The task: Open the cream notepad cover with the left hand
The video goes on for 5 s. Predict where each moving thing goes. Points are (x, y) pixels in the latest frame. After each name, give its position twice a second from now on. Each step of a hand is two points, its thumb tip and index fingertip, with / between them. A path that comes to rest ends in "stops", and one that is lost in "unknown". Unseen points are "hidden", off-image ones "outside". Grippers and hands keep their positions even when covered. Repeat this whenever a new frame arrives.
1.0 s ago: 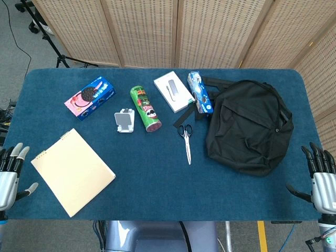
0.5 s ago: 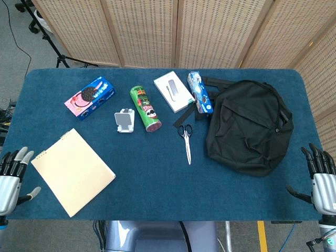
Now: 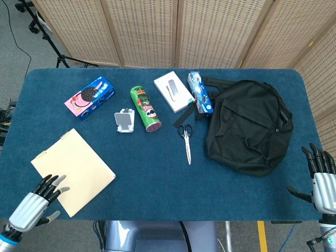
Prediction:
cream spiral notepad: (73, 172) (73, 172) (73, 172) (73, 172) (73, 172) (74, 170) (74, 171) (75, 175) (77, 182) (76, 182) (71, 177)
left robot hand: (59, 212)/(69, 188) (65, 217)/(75, 199) (67, 216)/(76, 199) (68, 214)/(77, 197) (69, 213)/(78, 196) (68, 208)/(77, 200) (70, 209)/(78, 201) (70, 211)/(79, 206) (68, 209)/(77, 206) (52, 186)/(60, 185) (27, 146)/(33, 142)

